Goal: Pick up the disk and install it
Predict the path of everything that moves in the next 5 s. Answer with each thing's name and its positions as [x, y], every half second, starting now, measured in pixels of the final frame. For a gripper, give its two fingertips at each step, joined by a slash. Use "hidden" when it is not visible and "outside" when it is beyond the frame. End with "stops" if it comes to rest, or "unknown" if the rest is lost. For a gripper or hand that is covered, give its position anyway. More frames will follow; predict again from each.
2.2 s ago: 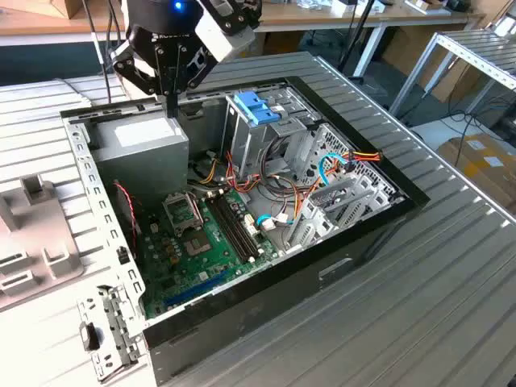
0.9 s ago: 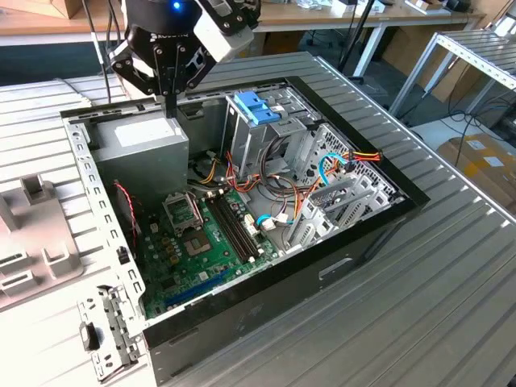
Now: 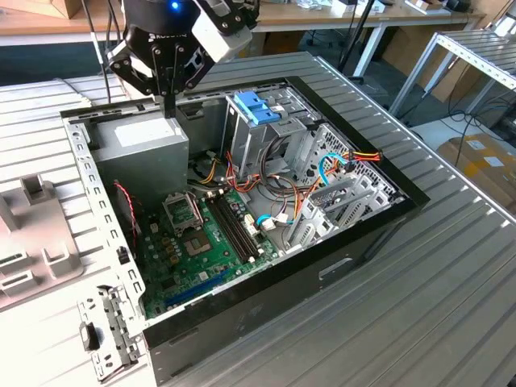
gripper: [172, 118]/[172, 118] [171, 118]/[170, 118] [170, 118]/[169, 118] [169, 119]/[168, 119] [168, 119]/[167, 119] [167, 119]/[166, 119] [166, 119]/[165, 119] [164, 120]/[164, 120] [162, 120]/[161, 120] stops

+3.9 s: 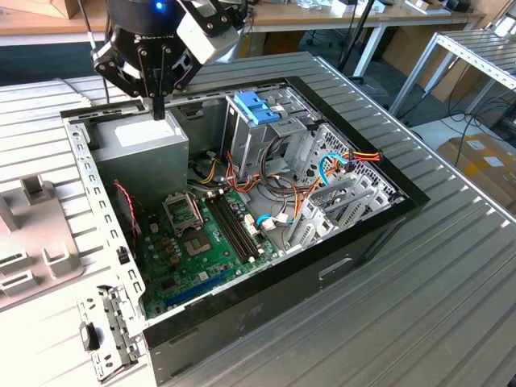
gripper: [162, 120]/[162, 120] [161, 120]/[160, 120] [159, 121]/[159, 121] [158, 121]/[157, 121] [156, 121]/[156, 122] [153, 122]/[153, 122] [151, 123]/[151, 123] [148, 123]/[148, 123] [146, 124]/[146, 124] stops

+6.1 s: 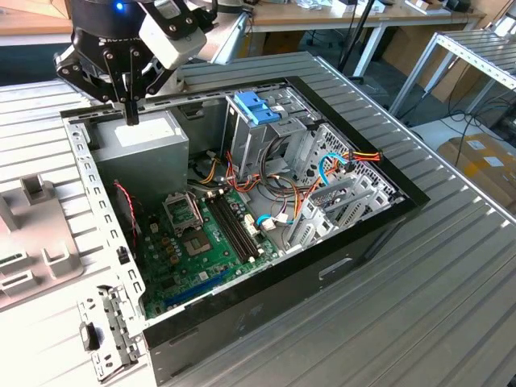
gripper: [137, 126]/[136, 126] [134, 126]/[134, 127] [132, 127]/[132, 127] [130, 127]/[129, 128] [127, 128]/[126, 128] [124, 129]/[124, 129] [122, 129]/[121, 129] [119, 130]/[119, 130] [117, 131]/[116, 131] [114, 131]/[113, 131] [112, 132]/[111, 132]

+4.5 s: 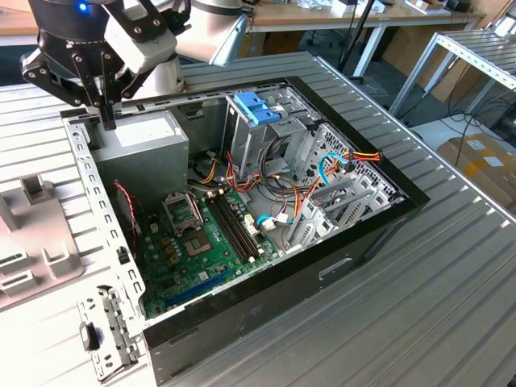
gripper: [114, 131]/[113, 131] [112, 132]/[111, 132] [109, 132]/[108, 132] [105, 133]/[105, 133] [102, 134]/[101, 134] [99, 135]/[98, 135] [96, 135]/[95, 135] [92, 136]/[91, 136] [86, 138]/[85, 138] [83, 138]/[83, 138] [79, 139]/[79, 139]

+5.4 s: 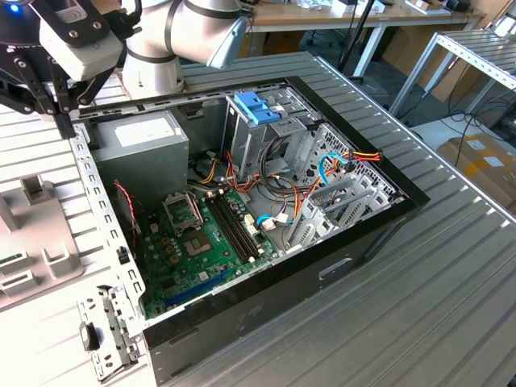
gripper: [74, 140]/[74, 141] [72, 141]/[71, 141] [69, 142]/[68, 142] [65, 143]/[64, 143] [57, 144]/[56, 144] [53, 145]/[52, 145] [50, 146]/[49, 146] [45, 147]/[44, 147] [41, 148]/[40, 148] [37, 149]/[37, 149] [31, 150]/[31, 150]

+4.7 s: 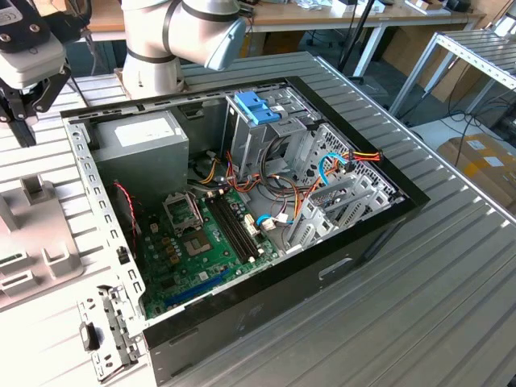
gripper: [35, 149]/[35, 150] [30, 151]/[29, 151] [24, 152]/[23, 152] [20, 153]/[19, 153] [13, 155]/[12, 155] [6, 156]/[6, 156] [1, 157]/[0, 158] outside outside outside outside

